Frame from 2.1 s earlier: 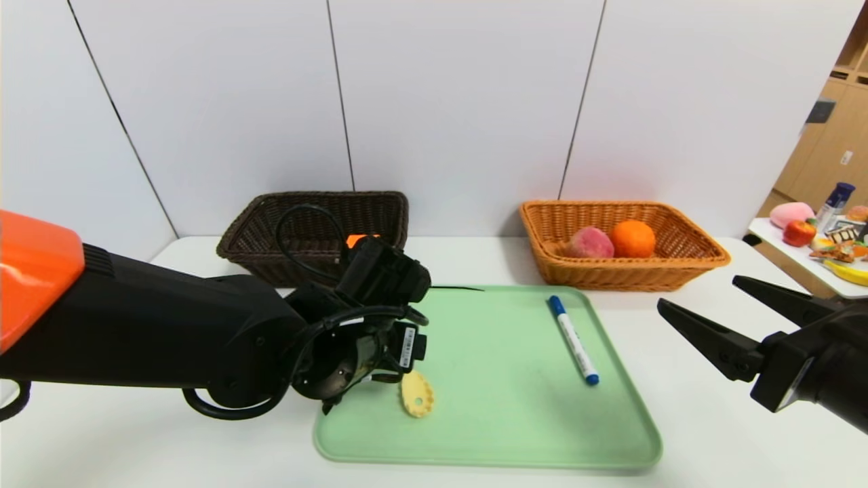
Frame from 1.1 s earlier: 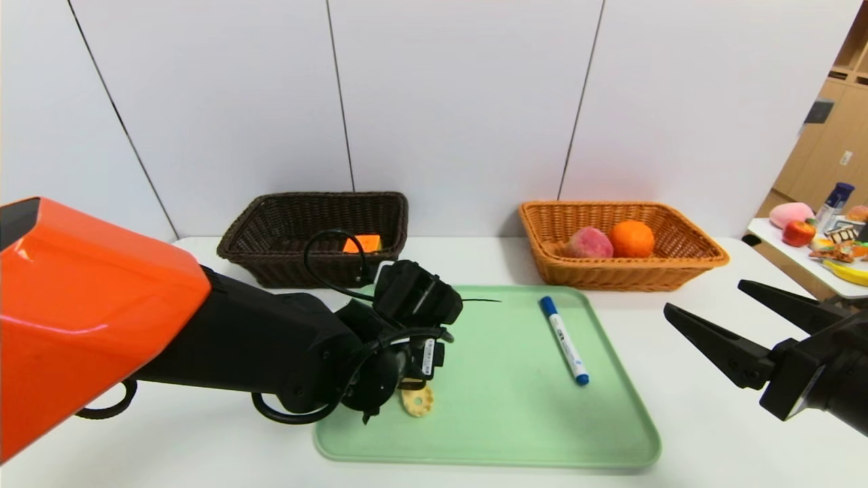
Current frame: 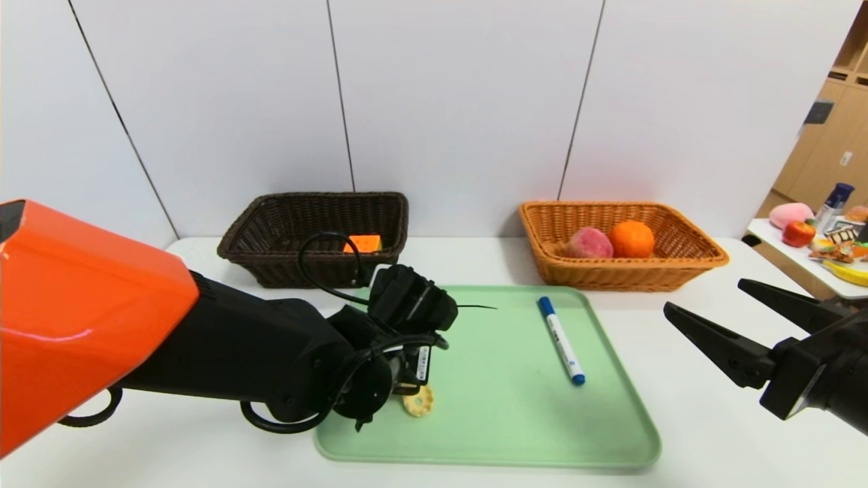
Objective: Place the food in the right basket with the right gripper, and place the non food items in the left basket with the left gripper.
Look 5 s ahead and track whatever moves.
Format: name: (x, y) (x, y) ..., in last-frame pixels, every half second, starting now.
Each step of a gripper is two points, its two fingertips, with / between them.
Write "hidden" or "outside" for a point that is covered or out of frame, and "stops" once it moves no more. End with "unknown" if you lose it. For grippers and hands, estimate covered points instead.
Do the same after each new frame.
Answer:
pasta spoon with green handle: (407, 363) (404, 365) (395, 366) (370, 284) (322, 202) (319, 216) (321, 232) (323, 248) stops
robot's left gripper: (376, 357)/(405, 362) (388, 358)/(395, 359) (395, 348)/(401, 349) (387, 272)/(393, 273) (315, 181)/(321, 181) (312, 196)/(332, 198) (302, 174)/(345, 178) (265, 179)/(324, 181) (225, 203)/(296, 201) (203, 198)/(279, 195) (197, 198)/(275, 195)
robot's right gripper: (683, 315)/(755, 292) (687, 316)/(759, 292) (687, 321)/(759, 296) (686, 322)/(759, 298) (680, 332)/(749, 305) (683, 331)/(752, 305) (673, 320)/(742, 295) (587, 291)/(651, 272) (551, 339)/(609, 320) (547, 341)/(583, 329) (566, 342)/(571, 340)

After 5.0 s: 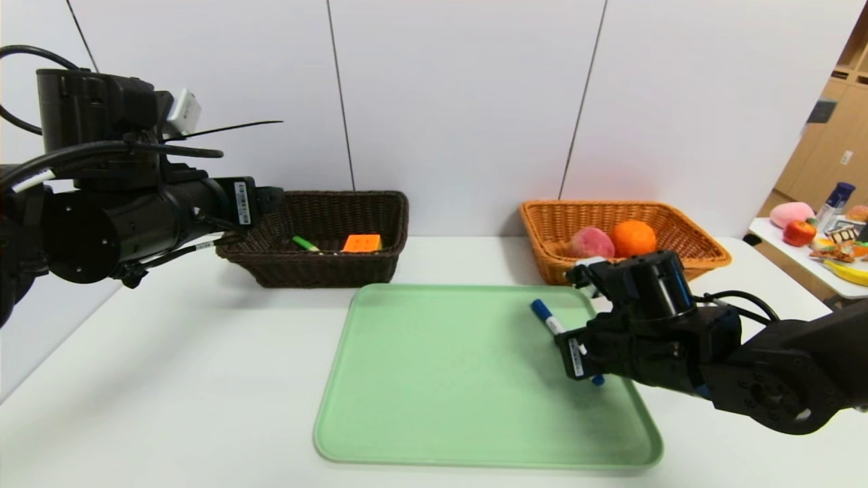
blue and white marker: (567, 342) (493, 238) (423, 149) (381, 152) (362, 192) hidden (370, 237) stops
robot's left gripper: (197, 198)/(275, 195) (188, 201)/(269, 197) (157, 231)/(244, 228) (148, 245)/(237, 241) (155, 254)/(242, 248) (166, 240)/(250, 234) (124, 206)/(215, 200) outside/(115, 268) outside/(64, 388) outside/(42, 487) outside
robot's right gripper: (566, 342)/(571, 340) (517, 237)/(522, 236) (426, 154)/(432, 153) (386, 152)/(391, 150) (357, 183)/(378, 174) (374, 163)/(417, 148) (539, 77)/(600, 55) (812, 139)/outside outside stops

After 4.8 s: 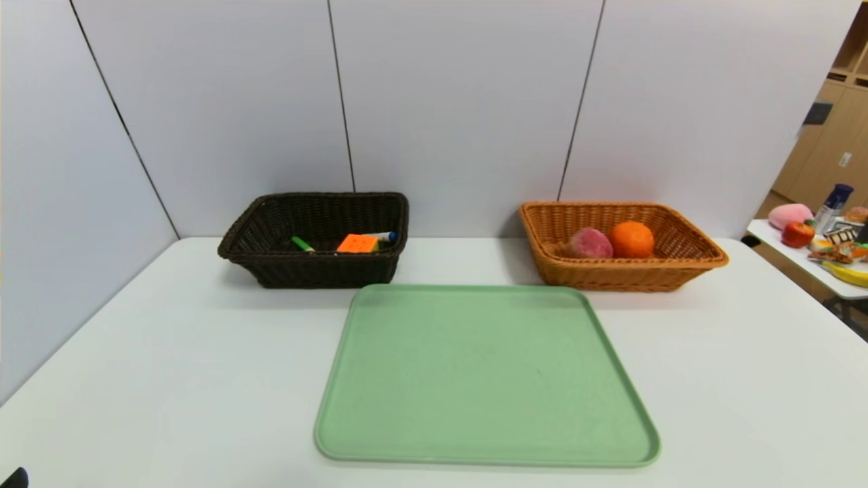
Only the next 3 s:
robot's left gripper: outside/(15, 484) outside outside outside stops

